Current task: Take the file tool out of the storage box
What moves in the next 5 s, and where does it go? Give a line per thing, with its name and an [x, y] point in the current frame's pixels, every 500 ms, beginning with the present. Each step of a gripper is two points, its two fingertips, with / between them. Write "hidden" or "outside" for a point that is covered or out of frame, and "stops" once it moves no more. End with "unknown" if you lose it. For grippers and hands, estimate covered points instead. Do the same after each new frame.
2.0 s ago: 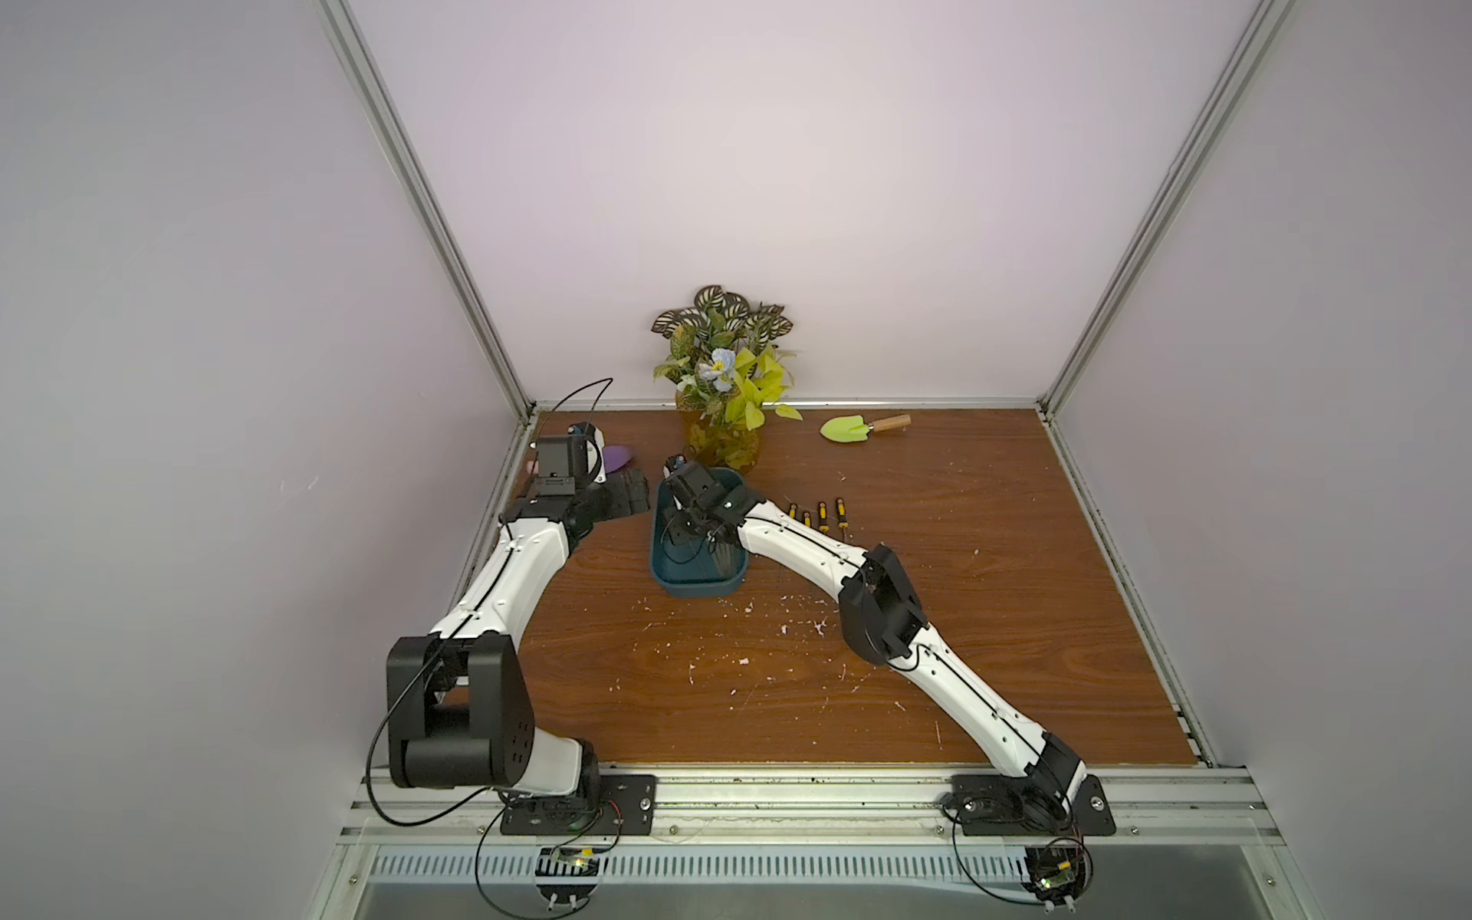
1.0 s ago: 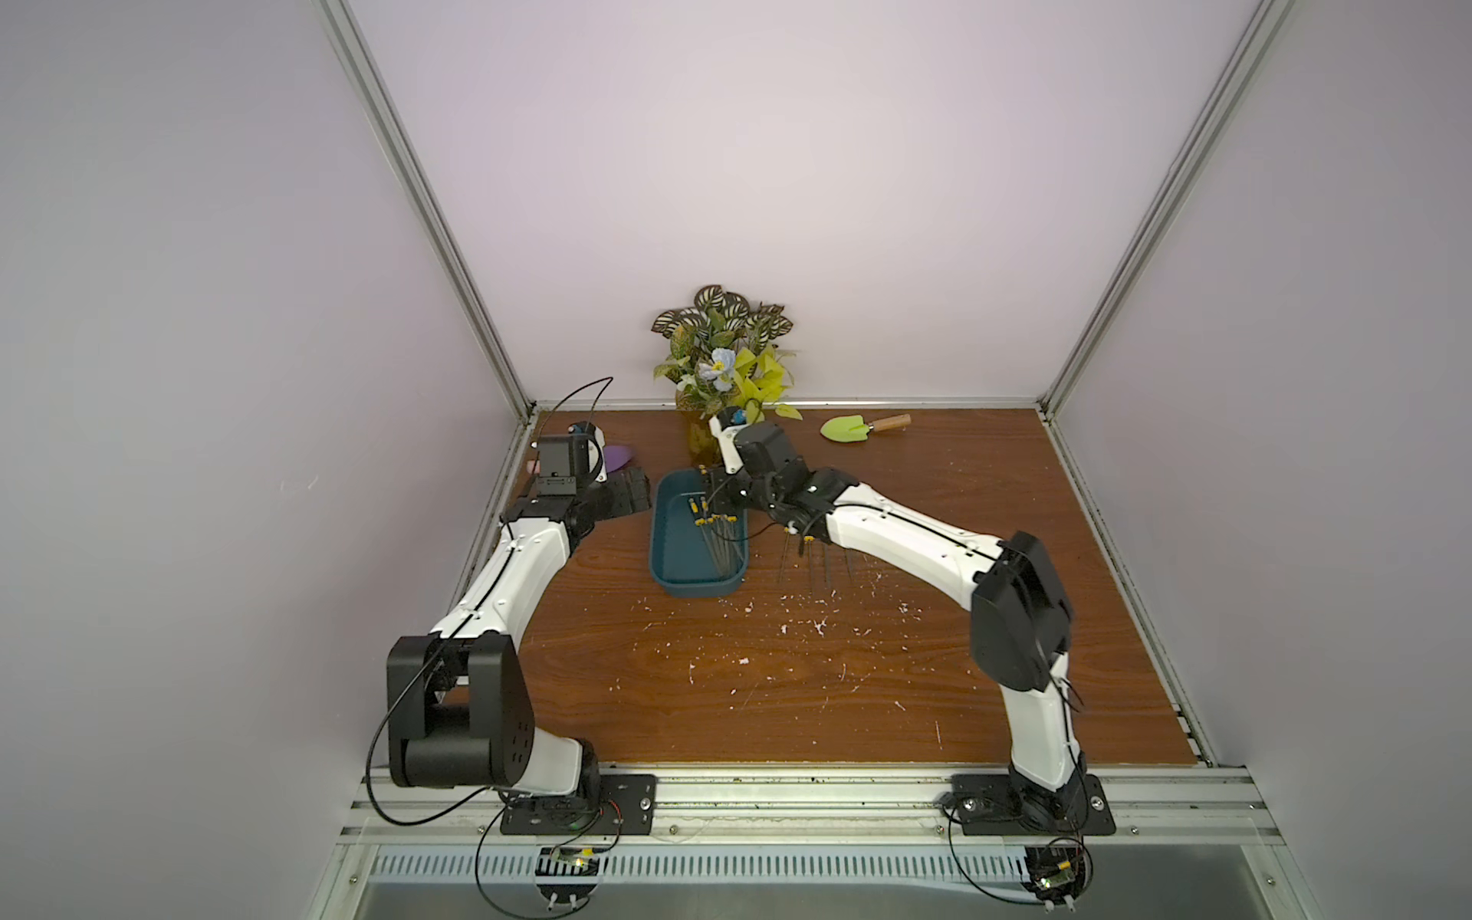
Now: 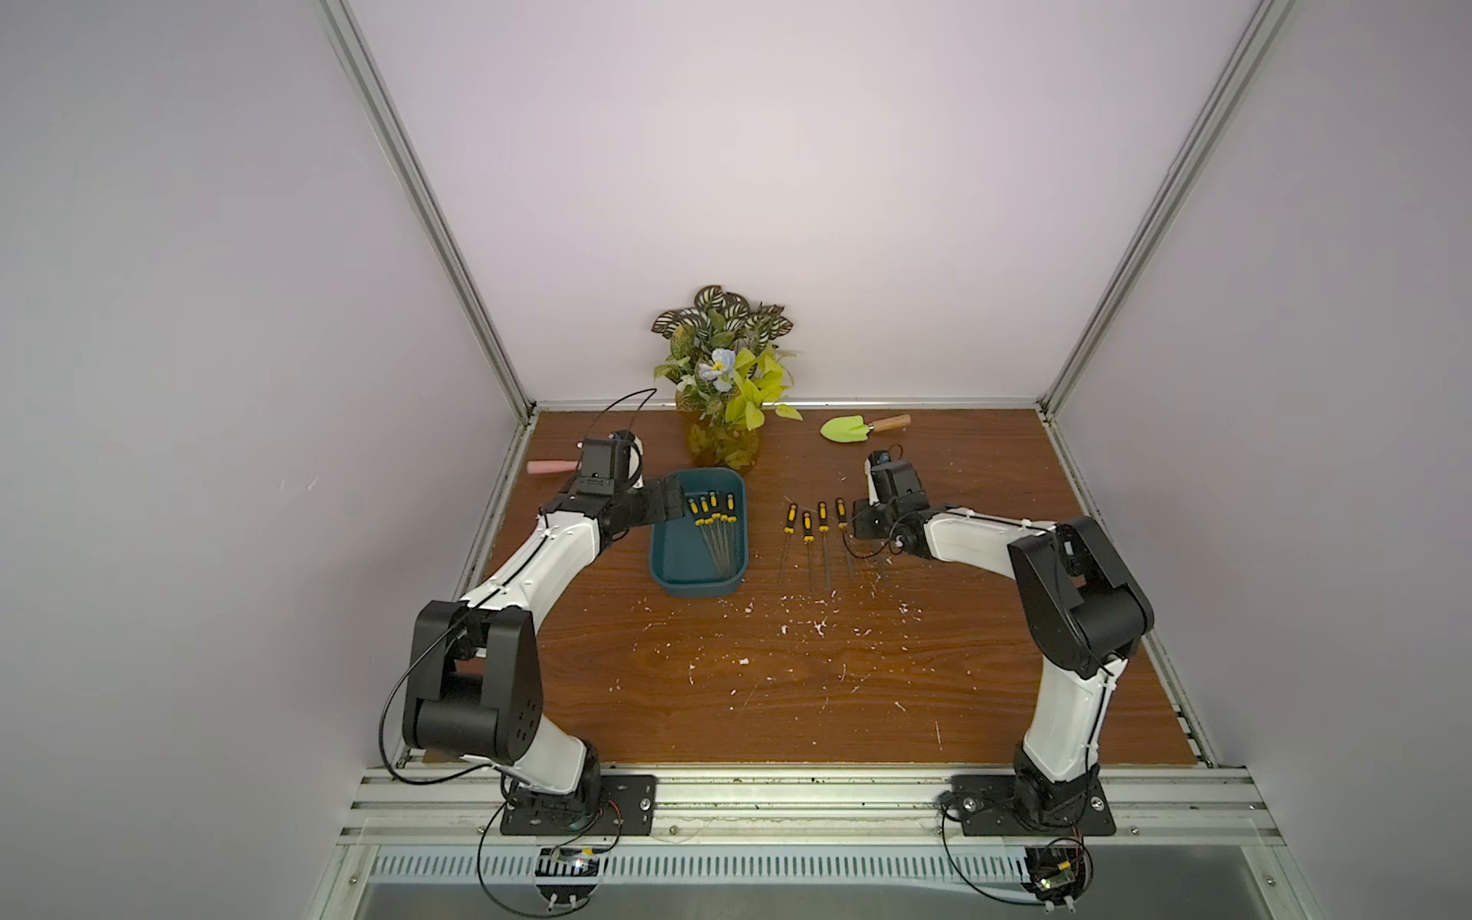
yellow-black handled file: [706, 534] [706, 534] [706, 534] [706, 534] [706, 534] [702, 535] [692, 538] [694, 526] [743, 501] stops
left gripper: [683, 485]/[683, 513] [688, 488]/[688, 513] [694, 491]/[693, 514] [702, 497]/[697, 517] [702, 503]/[691, 515] [700, 507]/[687, 513] [696, 510]/[686, 513] [699, 497]/[689, 499] [752, 467]/[747, 476] [773, 462]/[768, 472] [771, 463]/[766, 472]
right gripper: [858, 529]/[867, 529] [855, 528]/[867, 528] [856, 519]/[869, 521] [865, 492]/[876, 501] [874, 501]/[884, 512] [880, 507]/[890, 519] [885, 508]/[894, 522] [876, 491]/[881, 514] [819, 497]/[823, 520] [787, 497]/[794, 520] [764, 487]/[769, 506]

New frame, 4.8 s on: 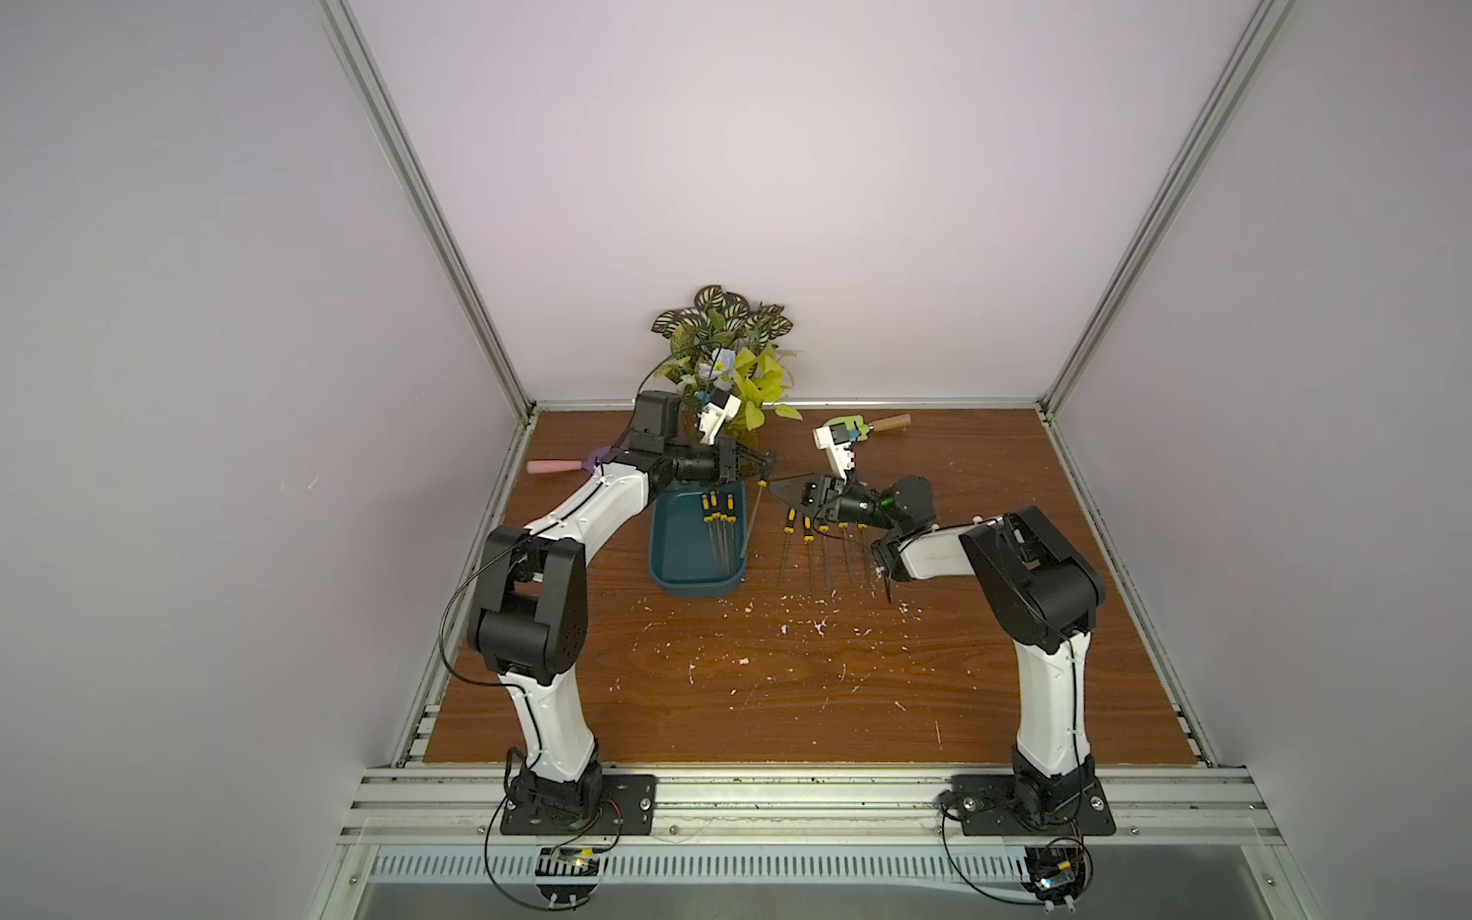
yellow-black handled file: [754, 504] [752, 504] [752, 506] [752, 504] [778, 500] [833, 520] [881, 540] stops
left gripper: [773, 462]/[768, 472] [768, 465]/[764, 474] [766, 467]/[761, 476] [766, 463]/[761, 478] [749, 459]/[748, 480] [730, 462]/[728, 485] [715, 467]/[711, 490] [715, 475]/[711, 498] [715, 478]/[711, 501] [715, 490]/[709, 509] [713, 500]/[701, 512]
right gripper: [768, 483]/[773, 501] [757, 492]/[764, 513] [757, 481]/[761, 504] [755, 489]/[757, 500] [775, 488]/[777, 497] [826, 504]/[831, 508] [872, 520]/[881, 520] [869, 519]/[882, 519] [869, 515]/[886, 515] [875, 485]/[889, 490] [884, 488]/[897, 496]

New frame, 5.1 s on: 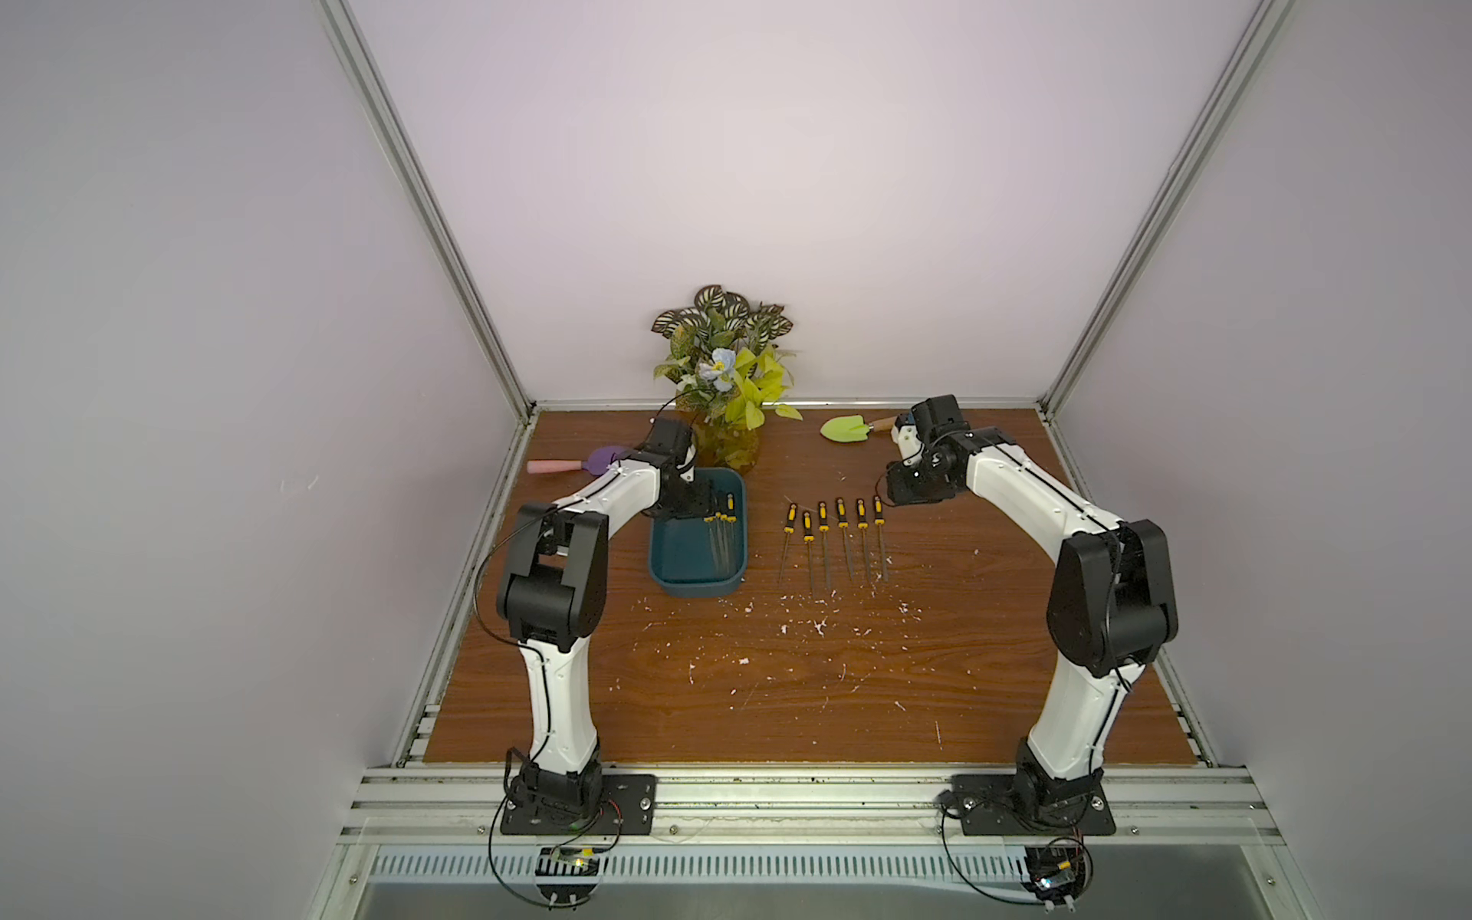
yellow-black handled file: [713, 531] [713, 531] [708, 531] [690, 534] [692, 534] [726, 513] [759, 492] [759, 494] [758, 496] [784, 509] [888, 534]
left gripper: [713, 501]/[699, 513] [708, 504]/[695, 511] [704, 506]/[692, 511] [699, 508]/[688, 511] [702, 506]/[692, 508] [737, 481]/[730, 486] [773, 455]/[768, 465] [773, 457]/[768, 467] [769, 454]/[765, 468] [756, 451]/[756, 474] [731, 465]/[729, 485]
right gripper: [886, 490]/[899, 499] [890, 492]/[904, 501] [890, 495]/[904, 506] [890, 495]/[902, 508] [881, 483]/[890, 501] [833, 489]/[841, 508] [784, 495]/[791, 515] [766, 482]/[771, 501] [760, 485]/[763, 500] [786, 497]/[789, 505] [886, 508]/[895, 511]

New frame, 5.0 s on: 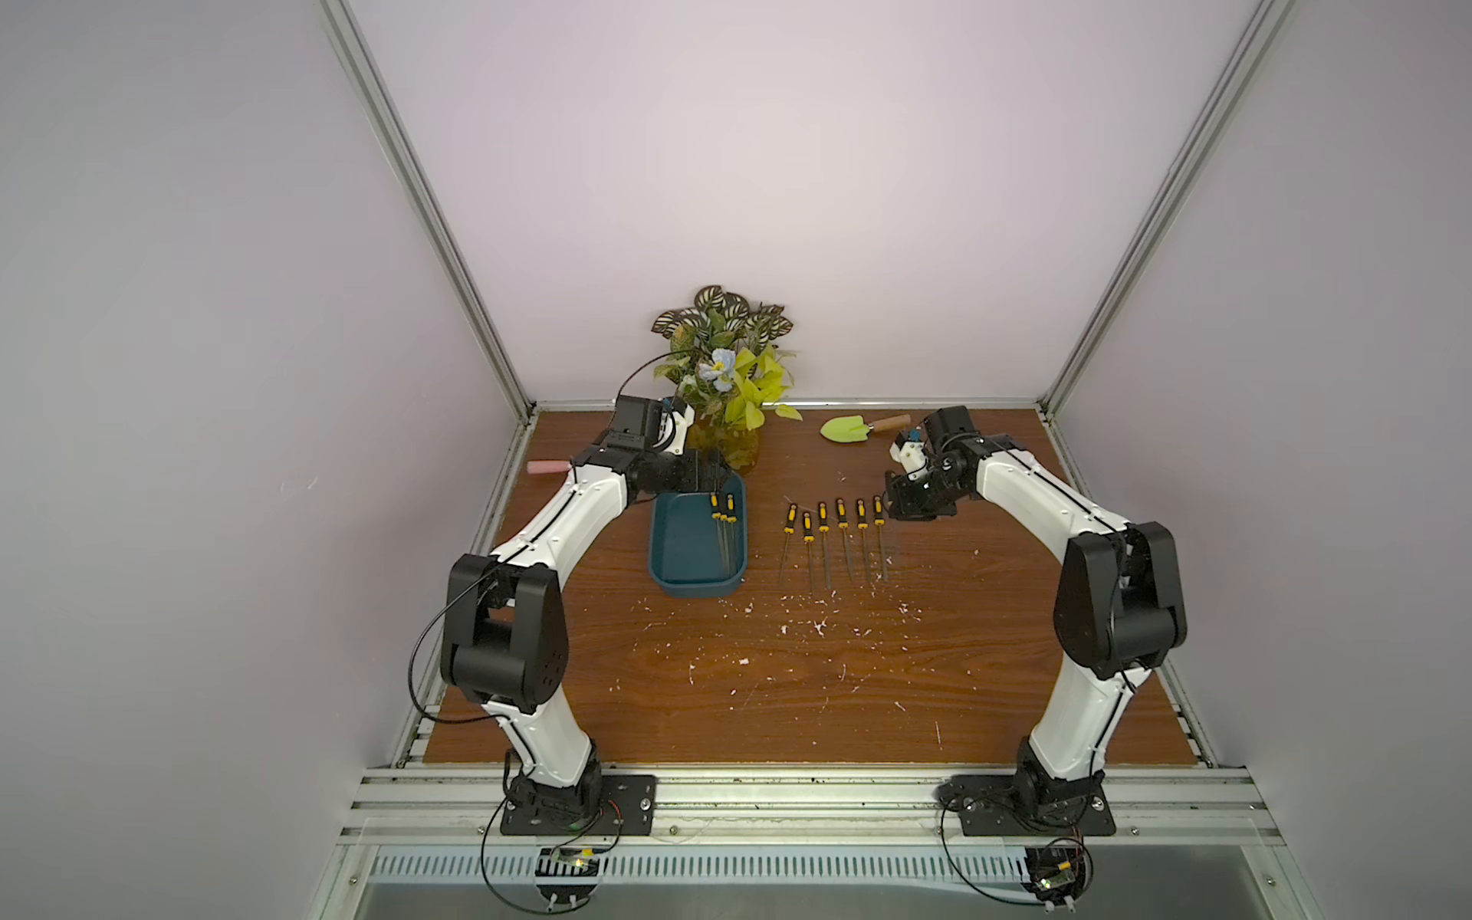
yellow-black handled file: [720, 529] [720, 529] [720, 529] [720, 529] [720, 529] [720, 529] [720, 529] [715, 529] [692, 531] stops
left gripper: [731, 465]/[729, 485] [720, 476]/[715, 499] [720, 483]/[715, 506] [721, 488]/[715, 509] [722, 493]/[715, 512] [719, 490]/[708, 505] [718, 500]/[704, 508] [718, 502]/[705, 506] [710, 507]/[698, 508] [710, 503]/[699, 503] [715, 494]/[706, 495]
right gripper: [886, 508]/[895, 511] [892, 527]/[902, 527] [888, 522]/[902, 522] [889, 514]/[904, 516] [890, 505]/[906, 510] [904, 491]/[918, 498] [917, 507]/[931, 514] stops

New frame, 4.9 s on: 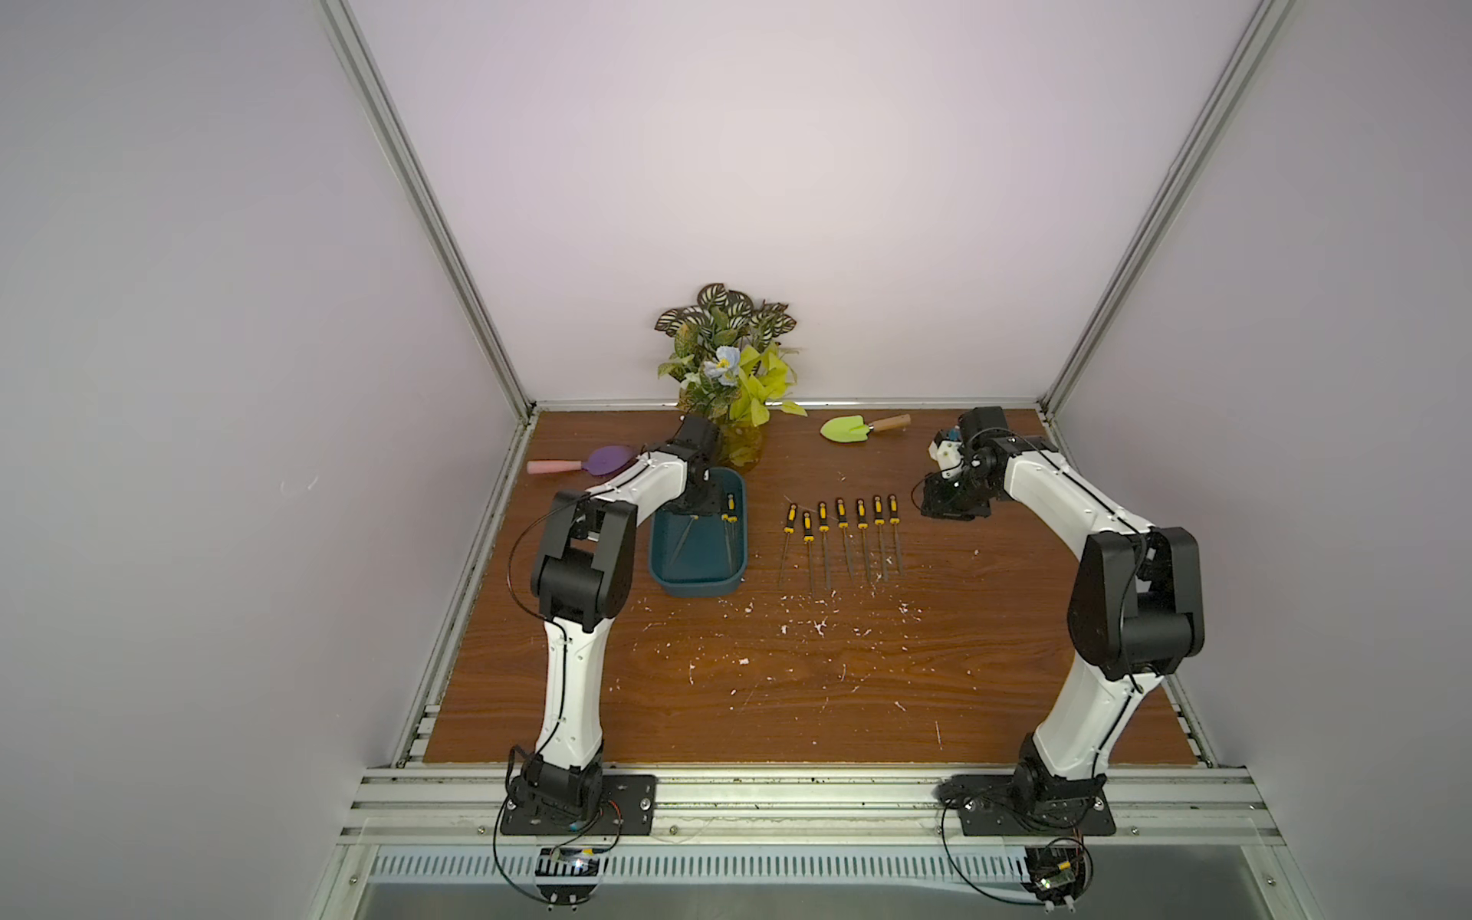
yellow-black handled file: [692, 522] [717, 514] [742, 507] [758, 494] [767, 489] [775, 490] [784, 492] [884, 532] [919, 543] stops
left gripper: [711, 497]/[702, 497] [734, 484]/[725, 488] [757, 472]/[749, 480] [770, 456]/[765, 465] [771, 448]/[767, 460] [767, 447]/[765, 465] [764, 446]/[764, 469] [737, 466]/[734, 487] [725, 478]/[721, 499] [725, 484]/[720, 505] [723, 490]/[719, 510]
right gripper: [922, 508]/[936, 517] [891, 504]/[902, 518] [859, 499]/[867, 519] [808, 501]/[815, 523] [782, 500]/[788, 518] [782, 494]/[786, 507] [782, 488]/[784, 497] [877, 520]/[884, 523] [910, 529]/[920, 529] [906, 524]/[920, 524] [906, 515]/[922, 518]

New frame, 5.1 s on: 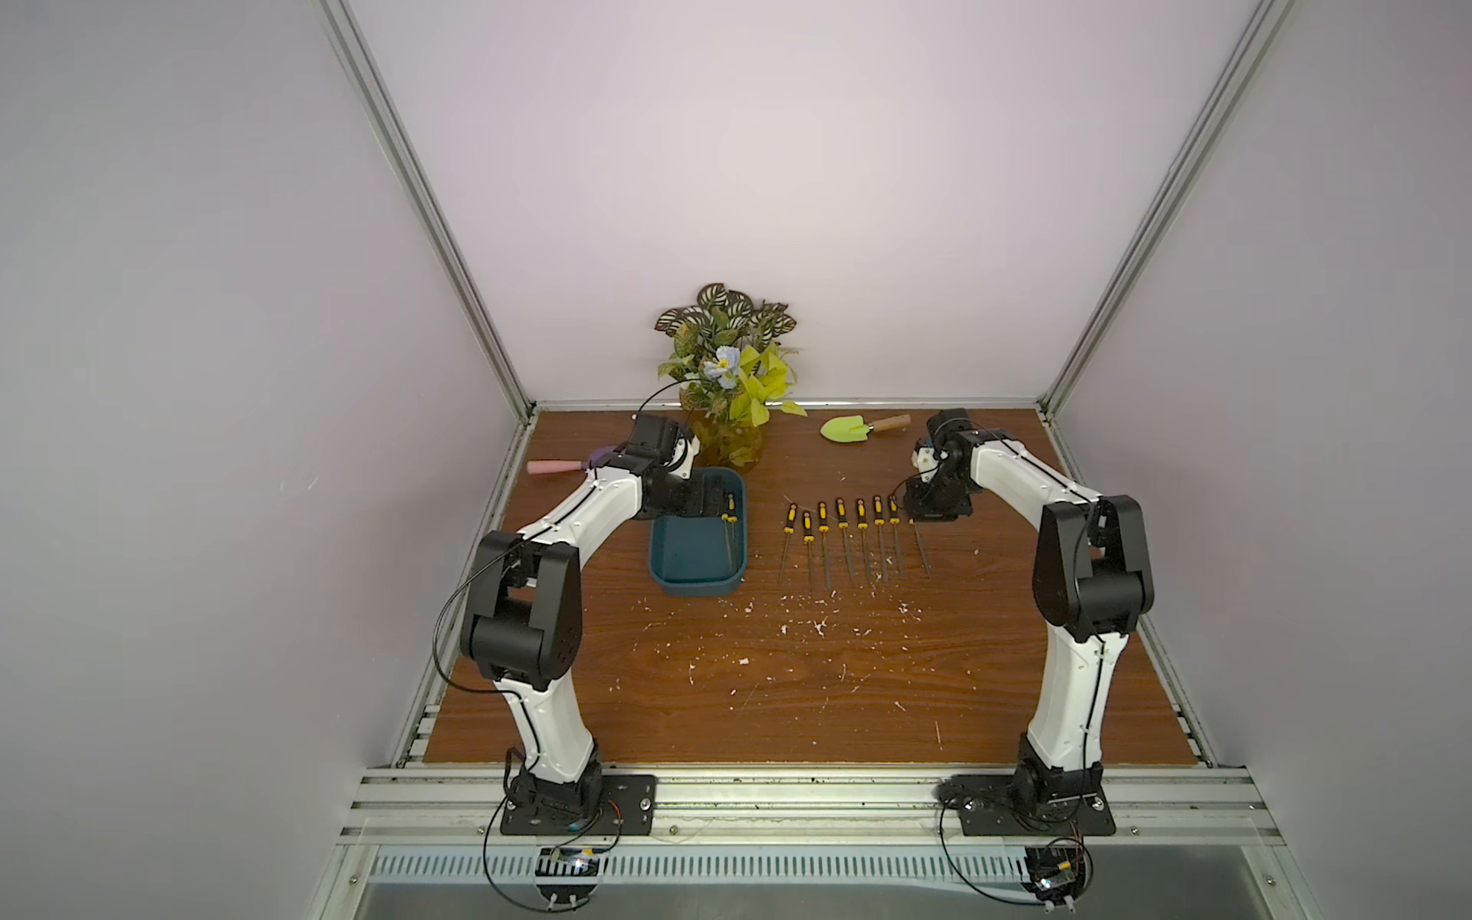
yellow-black handled file: [729, 534] [729, 534] [728, 533] [710, 529] [704, 527] [702, 525] [742, 506] [767, 496] [789, 501] [865, 508] [936, 515]
left gripper: [722, 492]/[718, 511] [723, 495]/[713, 513] [731, 502]/[717, 508] [720, 504]/[708, 506] [716, 502]/[707, 502] [715, 494]/[706, 495] [759, 467]/[753, 474] [780, 454]/[775, 464] [775, 459]/[771, 469] [759, 463]/[755, 479] [743, 467]/[741, 488]
right gripper: [906, 511]/[922, 515] [930, 481]/[946, 491] [939, 492]/[955, 501] [943, 492]/[957, 501] [945, 490]/[957, 501] [916, 488]/[925, 506] [839, 500]/[846, 521] [777, 503]/[784, 522] [790, 485]/[795, 497] [862, 491]/[869, 498] [929, 497]/[938, 499]

